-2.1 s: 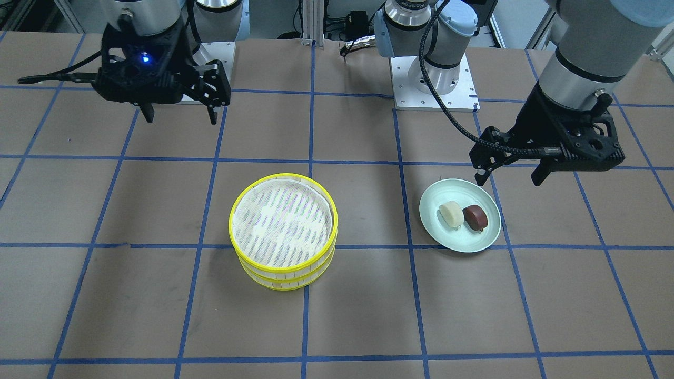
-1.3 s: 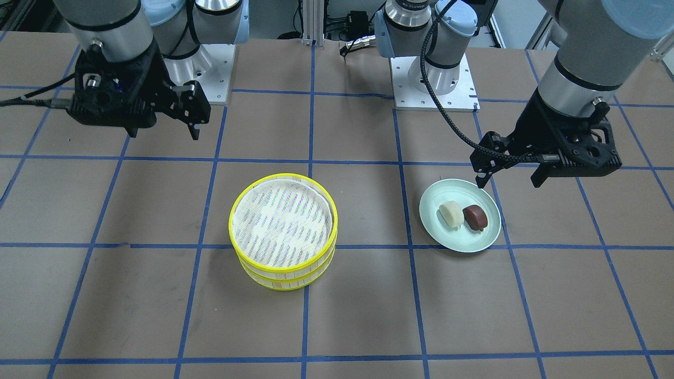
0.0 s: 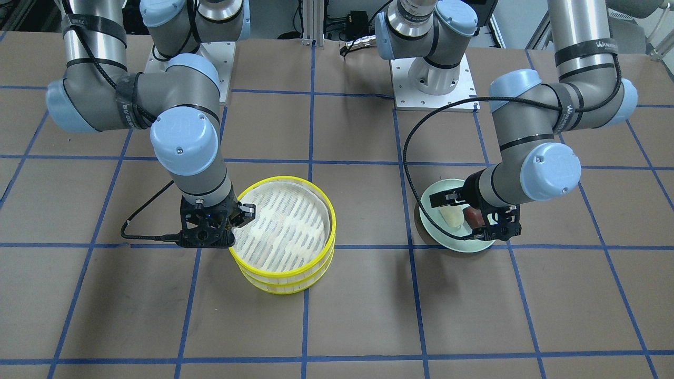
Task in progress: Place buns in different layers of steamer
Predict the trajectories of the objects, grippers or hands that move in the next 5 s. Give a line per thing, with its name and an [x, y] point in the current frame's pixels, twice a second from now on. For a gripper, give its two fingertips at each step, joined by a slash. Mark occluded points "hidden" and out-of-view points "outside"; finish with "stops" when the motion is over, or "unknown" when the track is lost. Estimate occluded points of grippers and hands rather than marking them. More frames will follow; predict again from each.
yellow-rimmed steamer layer: [282, 228] [227, 219] [171, 210] [140, 205] [138, 204] [138, 204] [138, 204] [140, 205] [160, 209] [208, 218] [256, 227]
white bun: [451, 214] [449, 214] [447, 214] [444, 215] [437, 217] [385, 224] [319, 231] [279, 252] [270, 274] hidden hidden
robot's left gripper: [468, 195]/[433, 201] [461, 203]/[428, 209] [456, 209]/[431, 214] [447, 213]/[444, 214] [449, 215]/[446, 216] [390, 228]/[388, 229] [318, 236]/[316, 237] [298, 230]/[280, 236] [351, 232]/[314, 242] [463, 216]/[424, 221] [500, 204]/[465, 206]
robot's right gripper: [231, 229]/[224, 229] [195, 214]/[191, 214] [104, 214]/[99, 214] [80, 213]/[75, 214] [79, 212]/[75, 213] [79, 213]/[75, 214] [80, 213]/[75, 214] [80, 213]/[76, 213] [97, 214]/[93, 214] [173, 218]/[169, 218] [218, 228]/[214, 228]

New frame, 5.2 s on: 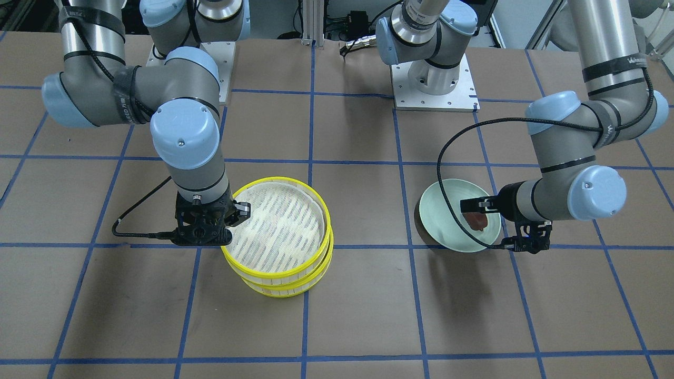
brown bun: [475, 217] [475, 217] [460, 219] [435, 222] [409, 225] [382, 226] [352, 225] [323, 224] [305, 223] stops
robot's left gripper: [495, 203]/[461, 205] [485, 210]/[453, 213] [477, 213]/[458, 215] [480, 219]/[474, 220] [440, 226]/[437, 228] [361, 223]/[358, 224] [301, 215]/[294, 217] [300, 210]/[274, 218] [332, 215]/[295, 224] [426, 206]/[382, 207] [504, 156]/[452, 153]
robot's right gripper: [222, 229]/[218, 229] [226, 229]/[222, 230] [228, 230]/[225, 230] [229, 233]/[225, 233] [233, 229]/[213, 230] [223, 171]/[169, 171] [216, 136]/[159, 136] [177, 140]/[118, 139] [180, 130]/[123, 131] [183, 124]/[125, 125] [183, 125]/[126, 125]

